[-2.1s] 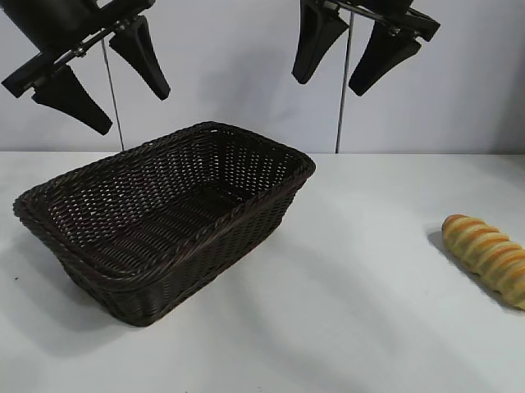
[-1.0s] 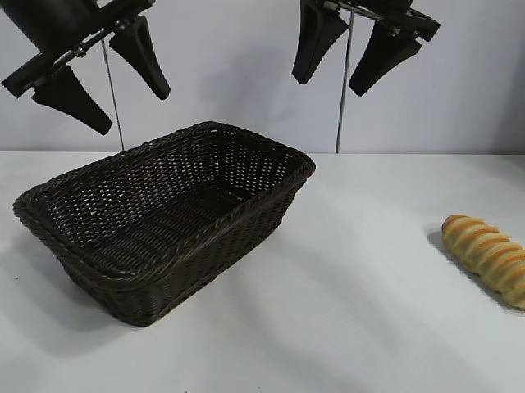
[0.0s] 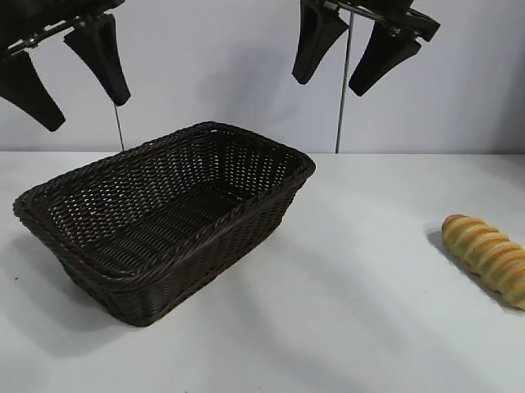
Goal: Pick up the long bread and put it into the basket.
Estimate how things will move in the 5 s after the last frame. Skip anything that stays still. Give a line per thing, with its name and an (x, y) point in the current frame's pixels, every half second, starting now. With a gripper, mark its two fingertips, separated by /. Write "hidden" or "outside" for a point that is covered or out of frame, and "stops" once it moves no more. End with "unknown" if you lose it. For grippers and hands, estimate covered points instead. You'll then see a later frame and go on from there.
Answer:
dark wicker basket: (164, 221) (164, 221) (164, 221) (164, 221) (164, 221) (167, 219) (190, 219) (195, 208) (200, 198) (207, 204) (207, 222)
left gripper: (56, 129)/(122, 103) (9, 180)/(83, 144) (0, 227)/(71, 173) (5, 225)/(72, 168) (16, 257)/(83, 205) (54, 294)/(88, 251) (68, 278)/(101, 253) (75, 242)/(110, 224) (83, 207)/(119, 194) (91, 202)/(129, 193) (93, 226)/(129, 216)

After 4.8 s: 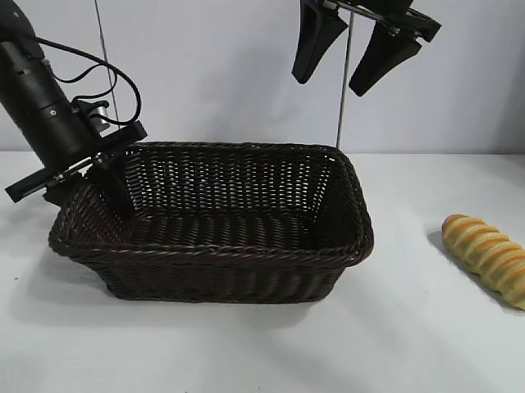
dark wicker basket: (211, 222) (198, 221) stops
left gripper: (96, 227)/(131, 217) (86, 223)/(125, 213) (71, 206)/(134, 187) (63, 161)/(123, 137) (54, 122)/(113, 97) (59, 117)/(117, 88) stops
right gripper: (300, 82)/(357, 94) (300, 82)/(357, 94) (300, 82)/(357, 94) (300, 82)/(357, 94) (304, 83)/(361, 95) (348, 90)/(407, 97) (450, 101)/(512, 100) (485, 187)/(523, 182) (499, 238)/(523, 231) (490, 264)/(523, 252) (497, 267)/(523, 256)

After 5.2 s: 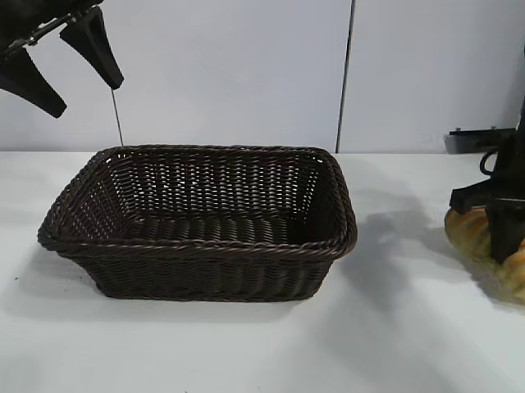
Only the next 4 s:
long ridged bread: (496, 255) (446, 212) (395, 169) (347, 141) (309, 174) (272, 207) (248, 226) stops
right gripper: (502, 263)/(523, 252) (448, 221)/(471, 209) (393, 179)/(418, 167) (342, 148)/(369, 136) (303, 166)/(342, 154) (264, 183)/(314, 171) (247, 154)/(305, 148) (275, 85)/(334, 91) (305, 72)/(362, 87)

